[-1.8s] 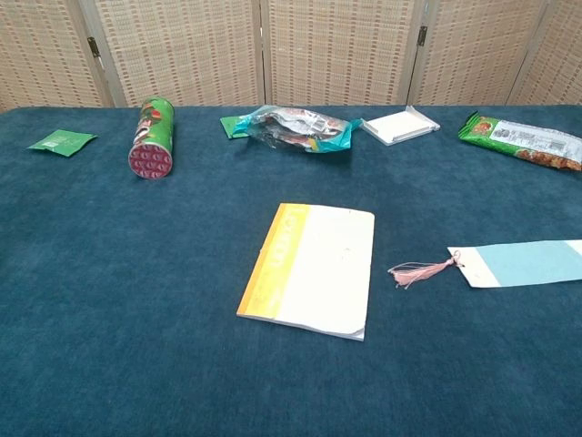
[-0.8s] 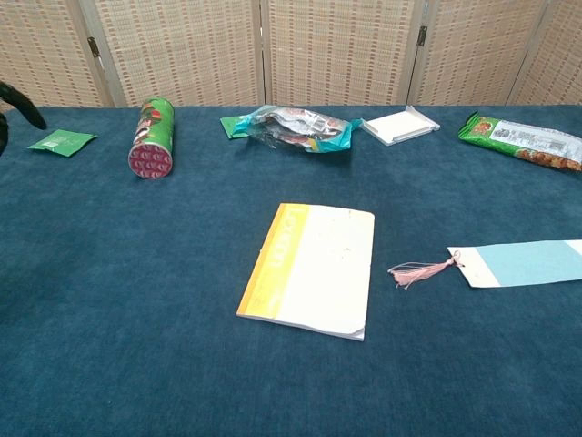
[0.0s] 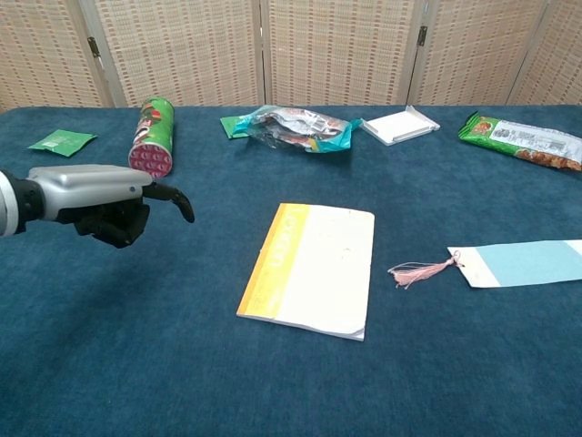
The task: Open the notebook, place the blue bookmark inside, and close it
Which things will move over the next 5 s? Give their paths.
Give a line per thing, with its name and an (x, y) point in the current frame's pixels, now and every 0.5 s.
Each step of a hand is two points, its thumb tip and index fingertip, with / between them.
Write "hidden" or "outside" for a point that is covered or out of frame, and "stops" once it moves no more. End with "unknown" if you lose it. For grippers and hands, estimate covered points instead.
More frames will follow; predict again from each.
white and yellow notebook: (314, 270) (314, 270) (316, 271) (327, 272) (335, 273) (335, 273) (335, 273) (335, 273) (333, 273) (330, 270) (328, 269)
left robot hand: (140, 224)/(192, 220) (175, 249)/(224, 243) (203, 269)/(250, 263) (221, 279)/(267, 274) (204, 250)/(254, 238) (120, 184)/(166, 160) (53, 141)/(92, 115) (35, 136)/(72, 113) (32, 137)/(70, 114) (31, 135)/(69, 113) (28, 133)/(65, 110)
right robot hand: outside outside outside outside outside (493, 326)/(417, 259) (443, 329)/(376, 271) (405, 337)/(345, 286) (398, 338)/(340, 291) (385, 327)/(340, 295) (371, 313)/(348, 298)

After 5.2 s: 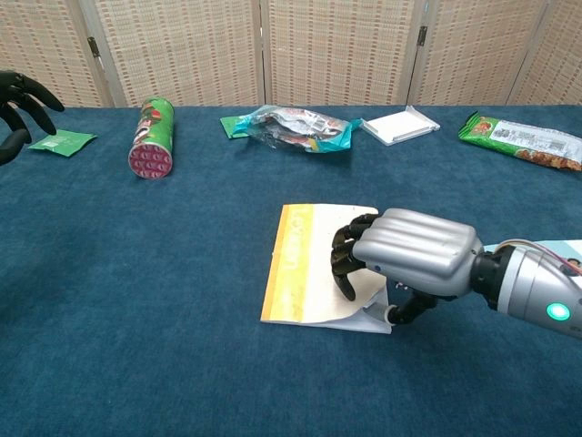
white and yellow notebook: (328, 269) (347, 263) (396, 261) (398, 276) (373, 290) (344, 296) (325, 306) (323, 308) stops
left robot hand: (25, 131)/(63, 109) (19, 125)/(56, 103) (25, 126)/(61, 105) (20, 132)/(56, 111) (12, 134)/(50, 113) (5, 133)/(43, 111) (1, 132)/(30, 106) (0, 133)/(27, 107) (0, 131)/(24, 104) (0, 132)/(30, 107) (0, 133)/(21, 108)
right robot hand: (366, 309)/(352, 299) (387, 280)/(382, 273) (442, 259)/(439, 252) (382, 270)/(378, 265) (316, 304)/(326, 288) (256, 331)/(274, 311) (245, 341)/(121, 312) (235, 347)/(103, 303) (248, 290)/(130, 226) (346, 253)/(249, 188) (323, 271)/(234, 206)

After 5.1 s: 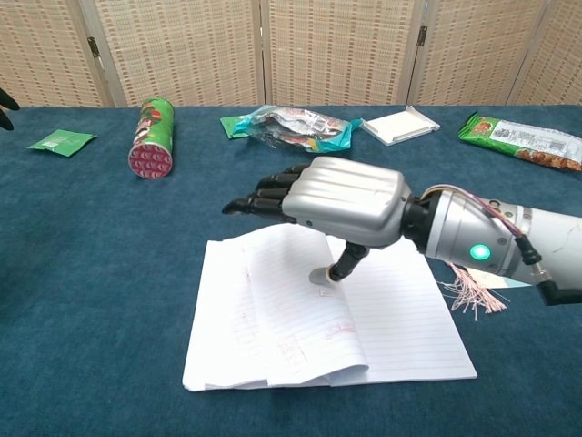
left robot hand: (0, 133)/(18, 108) (0, 138)/(18, 114) (0, 140)/(24, 117) (0, 139)/(18, 116) (0, 141)/(15, 117) (0, 143)/(6, 119) (0, 137)/(15, 113) (0, 136)/(20, 113) (0, 138)/(17, 115) stops
right robot hand: (311, 277)/(224, 211) (280, 291)/(192, 227) (276, 280)/(213, 225) (260, 282)/(213, 223) (250, 305)/(206, 248) (226, 310)/(179, 251) (298, 238)/(244, 178) (326, 265)/(263, 197) (300, 306)/(233, 240) (288, 316)/(224, 252) (284, 316)/(221, 254)

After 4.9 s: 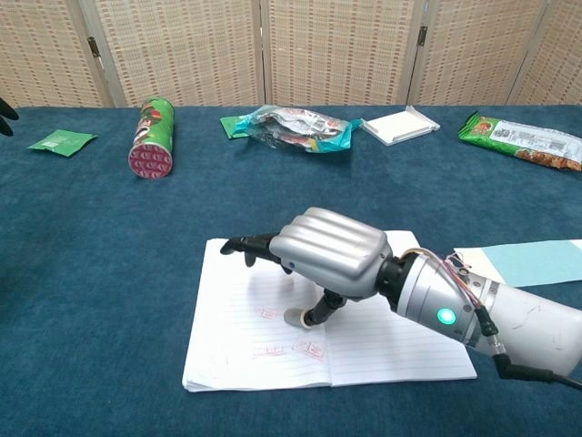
blue bookmark with pink tassel: (531, 265) (531, 265) (531, 265) (531, 265) (531, 265) (531, 265) (531, 265) (532, 266) (529, 263) (509, 248) (504, 299)
left robot hand: (0, 140)/(18, 117) (0, 139)/(15, 117) (0, 135)/(9, 112) (0, 128)/(16, 104) (0, 130)/(26, 104) (0, 138)/(33, 113) (0, 143)/(32, 118) (0, 144)/(34, 120) (1, 144)/(36, 119) (3, 141)/(39, 117) (6, 140)/(43, 118)
right robot hand: (286, 315)/(222, 251) (281, 318)/(219, 259) (295, 303)/(230, 228) (374, 236)/(311, 159) (486, 233)/(419, 163) (558, 268)/(485, 208) (578, 285)/(511, 233) (578, 288)/(517, 244) (574, 282)/(513, 239) (553, 256)/(479, 220) (549, 281)/(461, 265)

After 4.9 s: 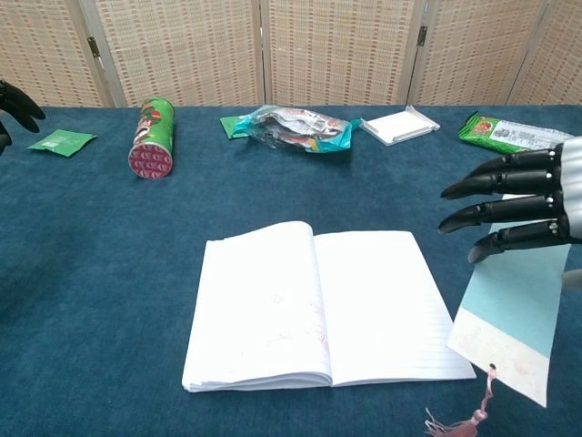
blue bookmark with pink tassel: (516, 296) (459, 311) (406, 312) (374, 303) (364, 304) (356, 303) (356, 309) stops
left robot hand: (7, 139)/(45, 117) (3, 141)/(36, 120) (0, 142)/(27, 121) (0, 142)/(20, 122) (0, 142)/(17, 121) (0, 140)/(16, 119) (0, 137)/(17, 115) (0, 135)/(16, 112) (0, 136)/(15, 113) (0, 137)/(19, 114) (0, 139)/(23, 117)
right robot hand: (562, 280)/(472, 260) (497, 286)/(419, 285) (438, 281)/(371, 292) (405, 270)/(341, 282) (394, 271)/(330, 283) (387, 265)/(311, 271) (387, 248)/(301, 239) (416, 231)/(369, 245) (424, 233)/(384, 252) (419, 256)/(374, 244) (410, 268)/(367, 270)

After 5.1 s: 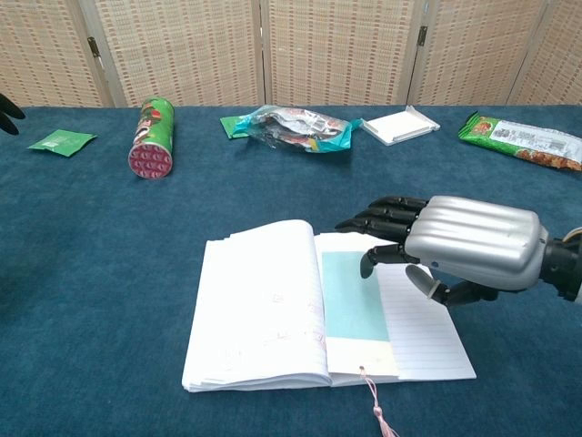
left robot hand: (0, 139)/(24, 117) (0, 141)/(23, 119) (0, 141)/(19, 119) (0, 140)/(19, 118) (0, 138)/(16, 115) (0, 151)/(20, 111) (33, 196)/(43, 141) (99, 272)/(86, 208) (139, 338)/(176, 255) (164, 376)/(259, 277) (182, 385)/(276, 283)
right robot hand: (408, 269)/(366, 277) (395, 286)/(355, 293) (386, 291)/(346, 297) (384, 287)/(342, 292) (399, 274)/(356, 280) (444, 233)/(401, 217) (513, 191)/(462, 144) (580, 155)/(537, 97) (580, 160)/(547, 99) stops

